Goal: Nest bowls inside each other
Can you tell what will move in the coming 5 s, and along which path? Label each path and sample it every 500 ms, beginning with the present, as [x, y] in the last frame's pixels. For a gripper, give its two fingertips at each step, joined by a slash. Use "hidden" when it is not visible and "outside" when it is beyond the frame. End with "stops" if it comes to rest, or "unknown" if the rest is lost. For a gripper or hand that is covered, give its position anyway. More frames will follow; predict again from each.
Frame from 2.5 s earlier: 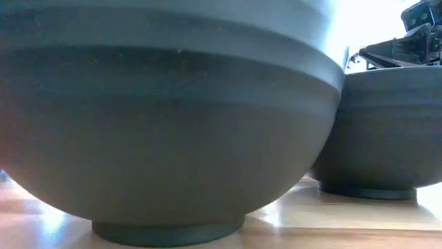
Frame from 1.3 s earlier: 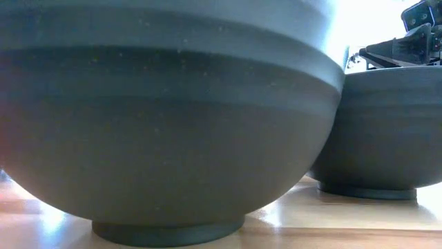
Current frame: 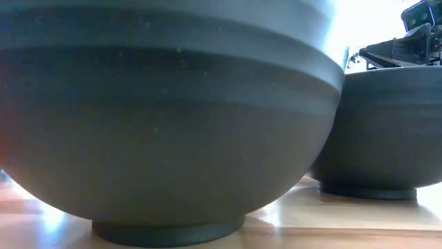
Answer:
black robot gripper: [366, 48]/[359, 53] [367, 40]/[360, 45] [367, 35]/[360, 42] [366, 33]/[360, 42] [366, 31]/[360, 42] [363, 32]/[358, 43] [359, 34]/[355, 45] [357, 44]/[354, 54] [338, 41]/[336, 53] [310, 38]/[309, 54] [295, 56]/[295, 73]

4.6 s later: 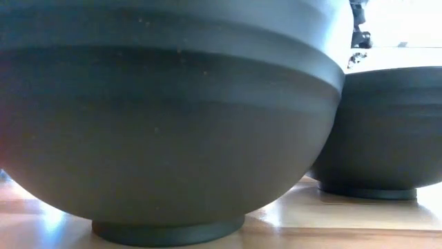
black robot gripper: [304, 38]/[304, 54] [292, 61]/[292, 78] [283, 80]/[283, 97] outside outside outside outside outside outside outside outside

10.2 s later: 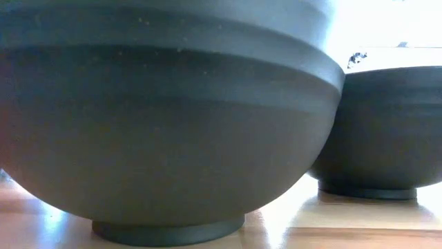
black bowl: [377, 128] [377, 128] [377, 128] [377, 128] [377, 128] [377, 128] [389, 128] [396, 129] stops

